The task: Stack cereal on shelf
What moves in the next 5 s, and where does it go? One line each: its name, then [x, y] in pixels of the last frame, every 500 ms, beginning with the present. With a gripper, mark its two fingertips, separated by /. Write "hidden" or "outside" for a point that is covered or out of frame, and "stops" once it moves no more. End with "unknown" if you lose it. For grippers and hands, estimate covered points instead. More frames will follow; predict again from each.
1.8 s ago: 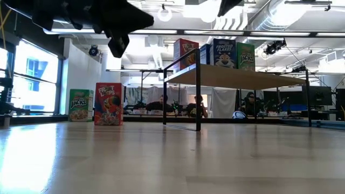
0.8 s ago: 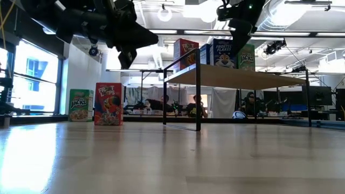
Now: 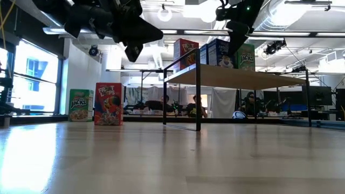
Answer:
red Froot Loops box: [108, 104] [108, 104] [108, 104] [108, 104] [108, 104] [114, 100] [140, 87] [167, 74] [186, 80] [190, 93] [183, 95]
robot's left gripper: [163, 36]/[163, 35] [130, 53]/[130, 52] [107, 73]/[104, 71] [106, 81]/[104, 81] [107, 91]/[103, 91] [107, 90]/[105, 90] [115, 57]/[112, 51] [148, 50]/[146, 42] [171, 71]/[173, 64] [176, 71]/[177, 63] [154, 48]/[149, 34]
robot's right gripper: [229, 56]/[229, 56] [231, 31]/[231, 31] [232, 26]/[232, 26] [233, 26]/[233, 26] [233, 27]/[233, 27] [233, 26]/[233, 26] [243, 12]/[243, 12] outside outside outside/[249, 0] outside/[217, 16]

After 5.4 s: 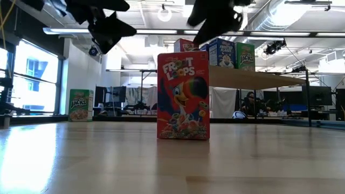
red Froot Loops box: [183, 95] [183, 96] [183, 87] [186, 51] [192, 11] [198, 39] [196, 49] [195, 51] stops
robot's left gripper: [137, 31]/[130, 9] [132, 35]/[127, 20] [130, 40]/[127, 30] [131, 41]/[128, 31] [134, 43]/[132, 34] [134, 43]/[132, 35] [134, 43]/[132, 34] [133, 45]/[131, 36] [134, 46]/[132, 39] [134, 50]/[133, 46] [134, 51]/[132, 46]
robot's right gripper: [188, 26]/[194, 44] [177, 62]/[184, 73] [181, 68]/[184, 75] [184, 4]/[183, 16] outside [200, 29]/[196, 31] [198, 37]/[193, 38] [196, 23]/[193, 22] [195, 29]/[194, 30] [195, 56]/[195, 55] [196, 49]/[196, 48]

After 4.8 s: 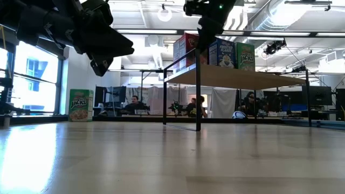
robot's left gripper: [134, 50]/[133, 46] [135, 58]/[134, 54] [136, 60]/[135, 56] [135, 63]/[134, 59] [134, 56]/[134, 54] [98, 42]/[98, 42] outside outside outside stops
robot's right gripper: [196, 56]/[196, 56] [182, 25]/[182, 25] [178, 38]/[178, 38] [176, 32]/[176, 32] [188, 17]/[188, 17] [218, 23]/[218, 23] [234, 16]/[234, 16] [237, 22]/[237, 22] stops

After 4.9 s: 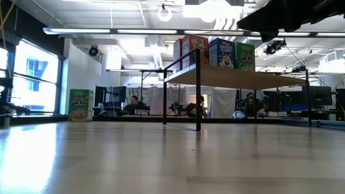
red Froot Loops box: hidden hidden [43, 46] [162, 23] [184, 28] [202, 33] [208, 40] [216, 45] [222, 46] [220, 46] [213, 46]
robot's left gripper: outside outside [17, 16]/[31, 4] [149, 8]/outside [178, 4]/outside [186, 30]/[190, 24] [189, 36]/[194, 30] [190, 36]/[196, 29] [201, 11]/[203, 8] [185, 18]/[185, 17] [173, 31]/[174, 30]
robot's right gripper: [237, 24]/[237, 24] [237, 24]/[237, 24] [237, 24]/[237, 24] [240, 17]/[240, 17] [240, 14]/[240, 14] [225, 19]/[225, 19] [219, 27]/[219, 27] [218, 31]/[218, 31] [234, 29]/[234, 29] [243, 53]/[243, 53] [230, 58]/[230, 58]

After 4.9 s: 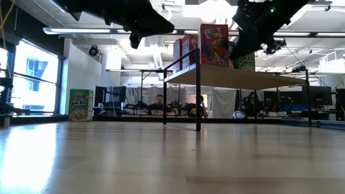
red Froot Loops box: [213, 46] [211, 46] [208, 46] [207, 47] stops
robot's left gripper: [175, 28]/[175, 27] [170, 37]/[171, 36] [170, 37]/[171, 36] [169, 40]/[169, 39] stops
robot's right gripper: [229, 58]/[229, 58] [233, 47]/[233, 47] [218, 54]/[218, 54] [214, 51]/[214, 51] [208, 52]/[208, 52] [234, 31]/[234, 31] outside outside outside outside [294, 5]/[287, 11]

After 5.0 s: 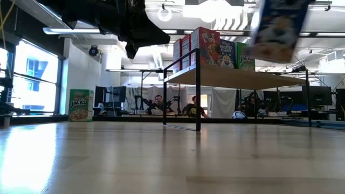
blue Frosted Flakes box: [278, 25] [258, 36] [238, 47] [237, 49] [235, 50] [234, 50] stops
robot's left gripper: [170, 40]/[171, 39] [170, 41]/[170, 40] [170, 41]/[170, 40] [170, 40]/[170, 39] [170, 40]/[171, 39] [170, 40]/[171, 38] [170, 40]/[171, 39] [170, 40]/[171, 39] [170, 40]/[170, 39] [166, 52]/[167, 51] [166, 53]/[166, 52]
robot's right gripper: [294, 5]/[287, 11] [248, 30]/[241, 31] [245, 39]/[238, 39] [245, 40]/[237, 39] [240, 34]/[232, 31] [251, 26]/[249, 27] [245, 55]/[245, 55] [240, 57]/[240, 57] [239, 49]/[239, 49] [207, 42]/[207, 42] [197, 50]/[197, 50]

